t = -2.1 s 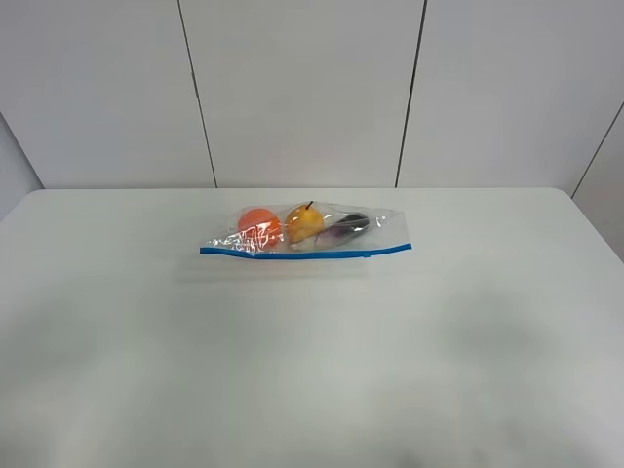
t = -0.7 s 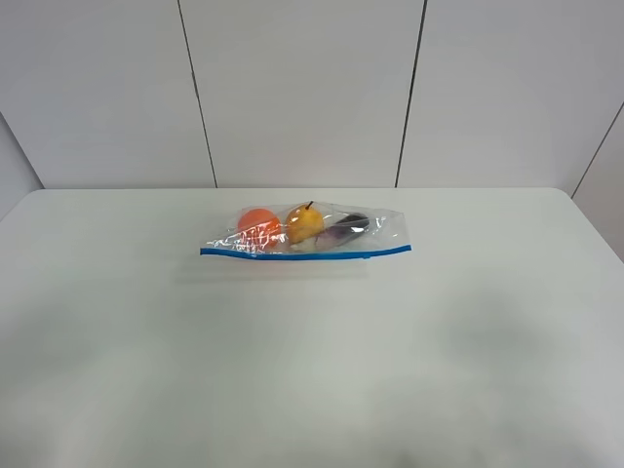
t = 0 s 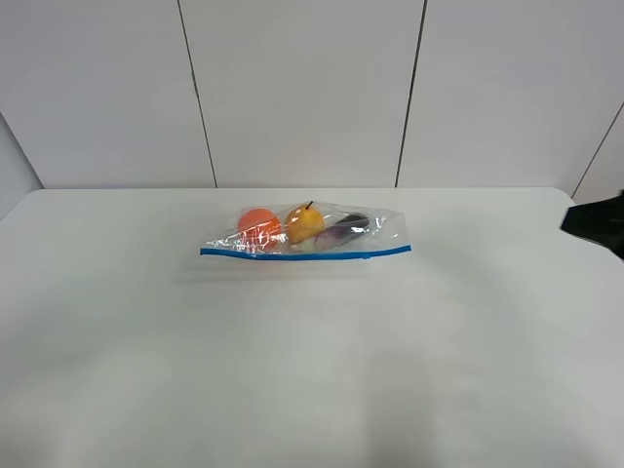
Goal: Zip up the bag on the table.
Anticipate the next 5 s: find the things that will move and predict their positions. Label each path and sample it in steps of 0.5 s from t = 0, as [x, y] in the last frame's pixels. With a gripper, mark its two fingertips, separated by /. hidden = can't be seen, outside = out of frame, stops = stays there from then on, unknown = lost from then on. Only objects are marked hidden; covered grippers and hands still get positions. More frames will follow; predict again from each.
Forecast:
right gripper: [562, 225]/[614, 255] [455, 250]/[491, 277] [419, 226]/[446, 252] [401, 227]/[424, 252] [395, 222]/[416, 245] [391, 216]/[408, 236] [385, 217]/[401, 235] [384, 230]/[397, 245] [386, 233]/[396, 244] [381, 234]/[395, 248] [353, 250]/[367, 260]

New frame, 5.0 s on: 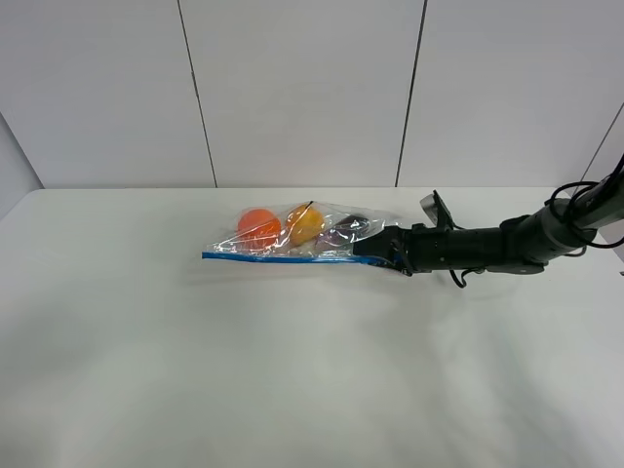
clear zip bag of produce with blue seal: [306, 234] [303, 230] [306, 231] [305, 231] [306, 231] [305, 231] [303, 231] [301, 231] [300, 231] [299, 230] [286, 220]
left gripper: outside outside outside outside outside outside outside outside [36, 234]/[59, 375] [124, 168]/[147, 268] [255, 154]/[266, 232]
right gripper: [353, 251]/[368, 261] [350, 240]/[366, 251] [374, 234]/[388, 247] [363, 239]/[376, 250] [367, 240]/[379, 250] [370, 241]/[380, 249] [370, 242]/[376, 248] [369, 243]/[372, 248] [368, 243]/[371, 248] [367, 241]/[370, 246] [354, 219]/[356, 224]

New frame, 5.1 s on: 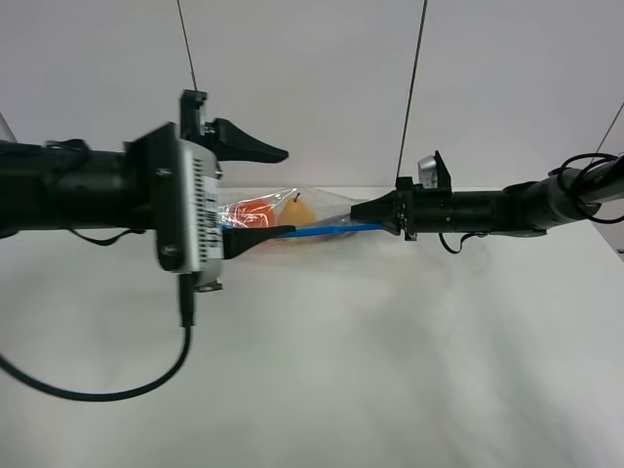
left gripper: [288, 155]/[294, 229] [309, 222]/[309, 262] [323, 204]/[326, 235] [324, 207]/[328, 238] [320, 217]/[326, 252] [321, 217]/[326, 244] [323, 216]/[326, 236] [323, 215]/[326, 228] [322, 215]/[324, 224] [320, 215]/[322, 220] [289, 205]/[290, 209]
right gripper: [350, 213]/[352, 217] [330, 206]/[332, 211] [336, 206]/[338, 211] stops

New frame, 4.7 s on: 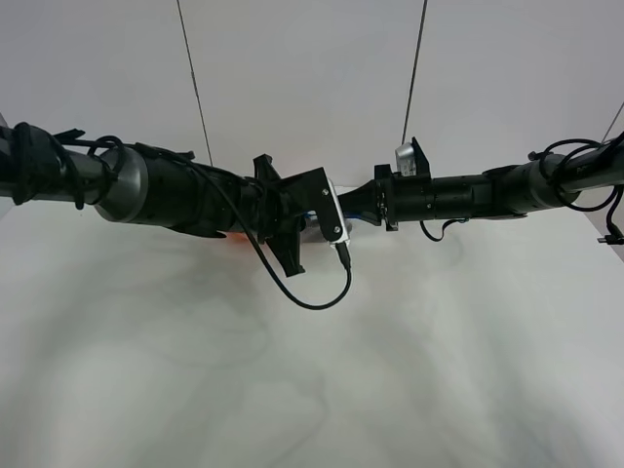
left gripper: [320, 214]/[321, 218] [271, 200]/[272, 203] [233, 192]/[234, 195] [206, 187]/[207, 190] [196, 186]/[197, 190] [184, 188]/[187, 195] [189, 177]/[191, 187] [245, 159]/[243, 176] [282, 151]/[276, 172] [274, 146]/[266, 168] [136, 170]/[131, 205]
right gripper: [332, 204]/[334, 209] [337, 203]/[339, 208] [343, 204]/[345, 209] [346, 205]/[348, 210] [347, 206]/[349, 211] [350, 208]/[352, 213] [352, 211]/[353, 216] [353, 216]/[354, 221] [353, 220]/[355, 225] stops

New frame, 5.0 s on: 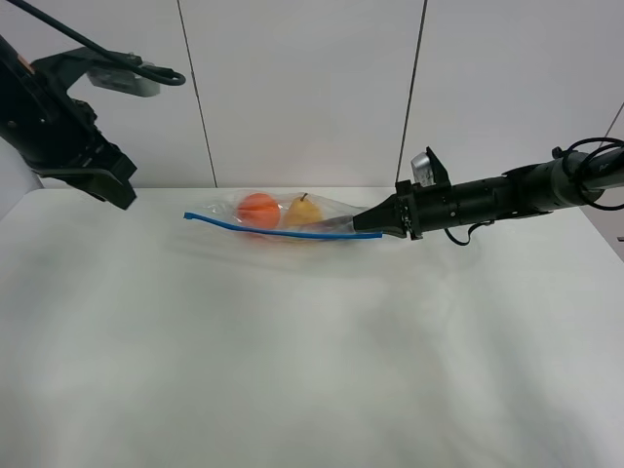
left gripper: [136, 170]/[131, 205] [91, 113]/[71, 141] [47, 55]/[45, 71] outside outside outside outside outside outside outside outside
right gripper: [353, 222]/[355, 227] [353, 227]/[355, 232] [353, 227]/[355, 232] [353, 228]/[355, 232] [353, 228]/[355, 233] [353, 230]/[355, 235] [354, 232]/[356, 237] [354, 232]/[356, 237] [354, 232]/[356, 237] [350, 228]/[363, 241] [349, 227]/[364, 242]

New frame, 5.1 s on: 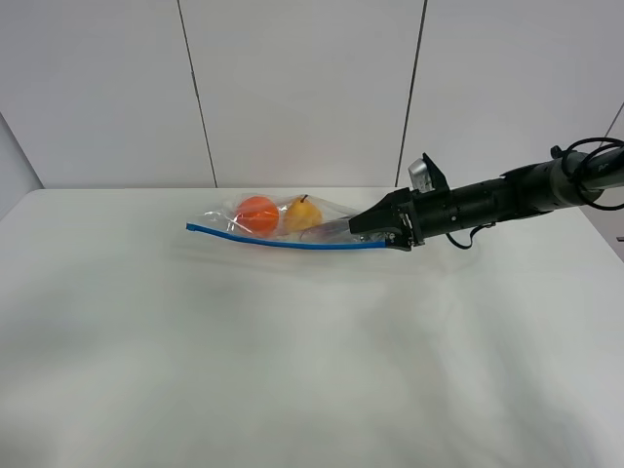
right gripper: [349, 227]/[364, 242] [349, 228]/[365, 243] [351, 233]/[366, 242] [389, 193]/[412, 199] [426, 153]/[458, 155] [467, 111]/[507, 109] [527, 61]/[574, 50] [595, 7]/[622, 0] outside outside outside

